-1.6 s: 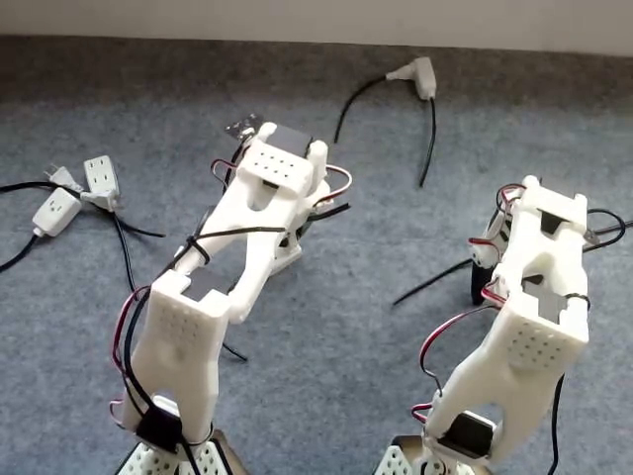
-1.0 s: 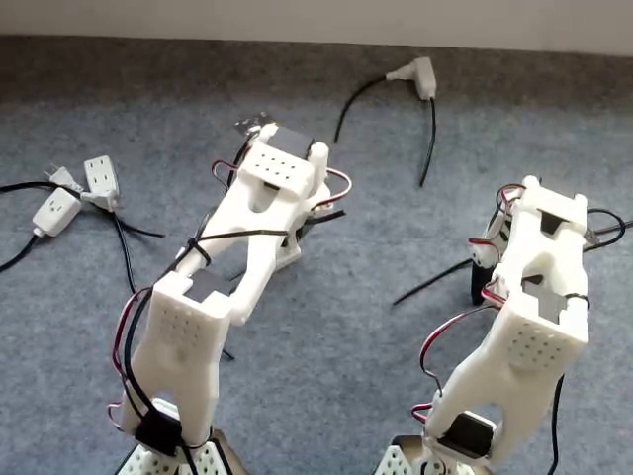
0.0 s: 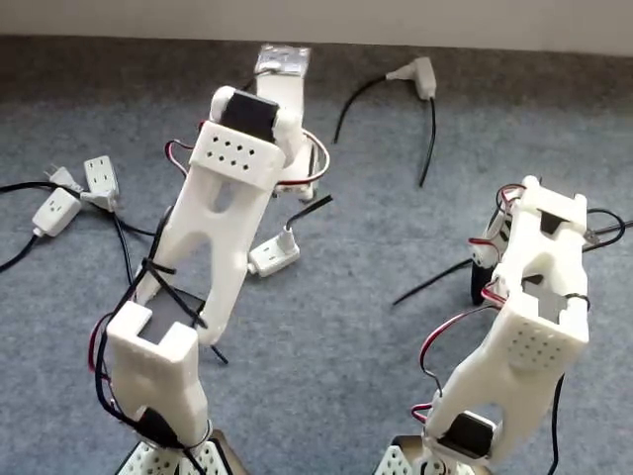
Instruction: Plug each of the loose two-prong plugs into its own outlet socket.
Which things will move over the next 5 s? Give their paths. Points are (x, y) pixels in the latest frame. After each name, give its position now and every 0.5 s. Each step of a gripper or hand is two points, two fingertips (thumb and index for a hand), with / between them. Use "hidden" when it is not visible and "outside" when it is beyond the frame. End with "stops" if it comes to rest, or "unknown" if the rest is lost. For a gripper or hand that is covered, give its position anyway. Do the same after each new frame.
white outlet socket with black cord: (274, 254) (275, 254) (275, 253) (275, 253) (275, 253) (276, 254) (278, 254) (282, 252) (283, 247) (301, 188) (327, 120)
white two-prong plug with black cord: (288, 237) (288, 237) (288, 237) (288, 237) (288, 237) (291, 237) (293, 238) (298, 237) (299, 233) (318, 171) (343, 104)
left gripper: (283, 188)/(310, 194) (223, 164)/(243, 179) (180, 154)/(193, 180) (212, 201)/(219, 246) (263, 235)/(269, 280) (265, 239)/(275, 279) (265, 242)/(273, 284) (274, 240)/(286, 280) (276, 235)/(288, 272) (290, 178)/(306, 205) (313, 112)/(335, 129)

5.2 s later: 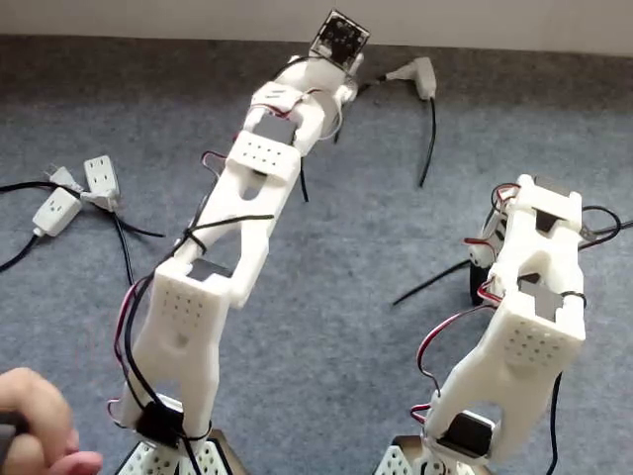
white two-prong plug with black cord: (351, 87) (346, 87) (344, 75) stops
white outlet socket with black cord: (102, 180) (102, 180) (102, 180) (102, 180) (102, 180) (102, 180) (103, 180) (120, 171) (184, 135) (196, 107) (289, 206)
white two-prong plug with black cord: (100, 200) (100, 200) (100, 200) (100, 200) (100, 200) (100, 200) (100, 199) (113, 192) (170, 162) (192, 239) (192, 239)
left gripper: (322, 93)/(345, 107) (316, 93)/(347, 113) (295, 91)/(332, 114) (215, 126)/(254, 140) (135, 160)/(175, 165) (75, 187)/(114, 185) (89, 184)/(120, 181) (106, 173)/(136, 171) (169, 134)/(201, 134) (185, 96)/(219, 100) (279, 194)/(307, 214)
human hand: (97, 461)/(51, 463) (54, 470)/(85, 472) outside outside outside outside outside outside outside outside outside

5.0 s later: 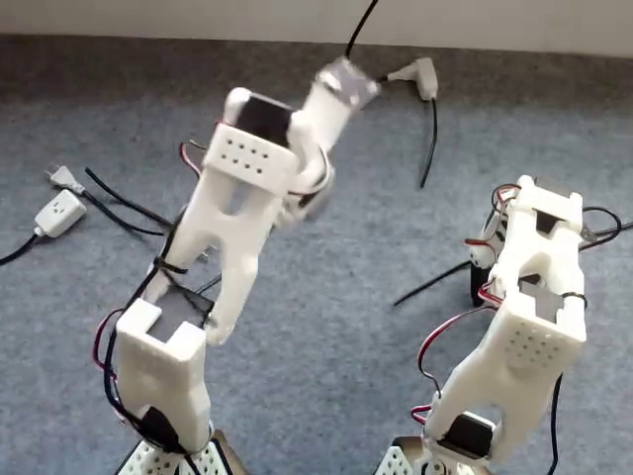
white outlet socket with black cord: (289, 206) (300, 234) (310, 257) stops
white two-prong plug with black cord: (192, 239) (192, 239) (192, 239) (192, 239) (192, 239) (192, 240) (193, 241) (192, 243) (198, 240) (204, 238) (205, 256)
left gripper: (279, 194)/(307, 214) (289, 223)/(313, 246) (300, 238)/(323, 263) (287, 195)/(313, 223) (191, 170)/(203, 207) (179, 194)/(188, 227) (170, 209)/(176, 240) (170, 224)/(175, 247) (174, 228)/(178, 249) (178, 232)/(181, 251) (180, 253)/(182, 272)

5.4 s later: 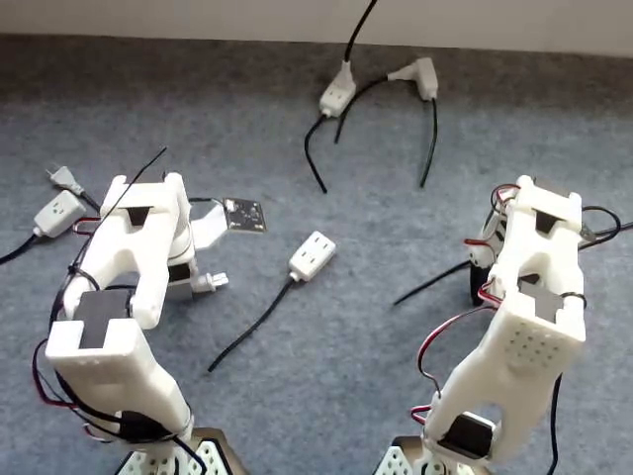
white two-prong plug with black cord: (204, 283) (204, 284) (206, 285) (208, 286) hidden hidden hidden (320, 217) (315, 217) (308, 218) (301, 219)
left gripper: (180, 280)/(182, 298) (182, 280)/(184, 300) (198, 280)/(200, 300) (193, 280)/(195, 300) (227, 257)/(233, 274) (261, 234)/(270, 248) (290, 218)/(303, 230) (309, 214)/(329, 225) (307, 214)/(329, 223) (301, 215)/(323, 222) (294, 216)/(317, 221)
right gripper: (494, 300)/(510, 303) (494, 300)/(510, 303) (494, 300)/(510, 303) (494, 300)/(510, 303) (494, 300)/(510, 303) (494, 300)/(510, 303) (494, 300)/(510, 303) (494, 300)/(510, 303) (481, 256)/(496, 258) (463, 202)/(478, 203) (446, 147)/(460, 148)

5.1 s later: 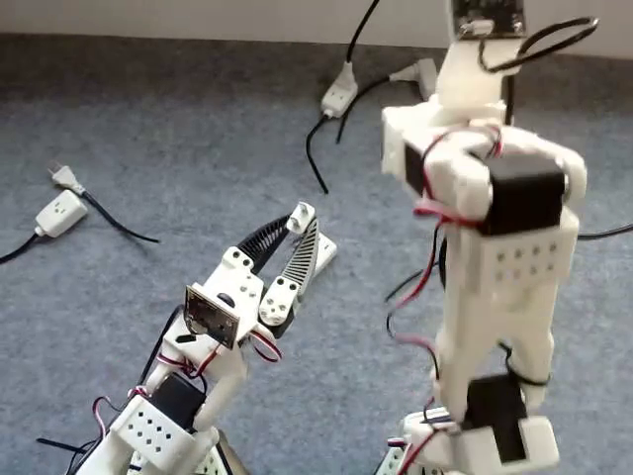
right gripper: (442, 137)/(456, 137) (319, 212)/(337, 200) (285, 227)/(309, 209) (288, 220)/(312, 202) (297, 212)/(312, 200) (310, 198)/(324, 187) (323, 184)/(336, 174) (316, 187)/(329, 178) (313, 189)/(326, 180) (325, 181)/(338, 172) (323, 184)/(336, 175)

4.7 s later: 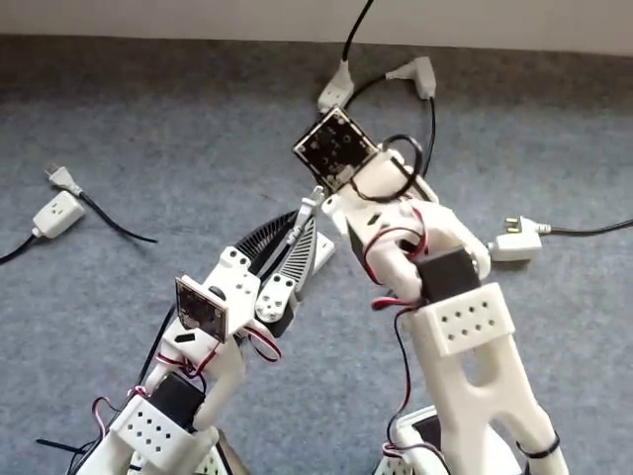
white two-prong plug with black cord: (307, 211) (306, 212) (306, 213) (309, 211) (285, 202) (298, 189) hidden hidden (311, 235) (313, 233) (321, 238)
left gripper: (299, 210)/(314, 217) (299, 212)/(313, 219) (299, 214)/(313, 220) (301, 212)/(315, 218) (277, 202)/(292, 207) (290, 182)/(306, 189) (302, 181)/(315, 187) (305, 208)/(319, 214) (303, 226)/(316, 233) (306, 226)/(319, 235) (315, 232)/(327, 240)
right gripper: (330, 178)/(343, 169) (318, 187)/(331, 178) (305, 196)/(318, 187) (356, 146)/(367, 141) (458, 182)/(467, 180) (465, 253)/(473, 252) (452, 224)/(459, 223) (447, 222)/(454, 221) (444, 222)/(451, 221) (441, 221)/(448, 220) (436, 221)/(443, 220)

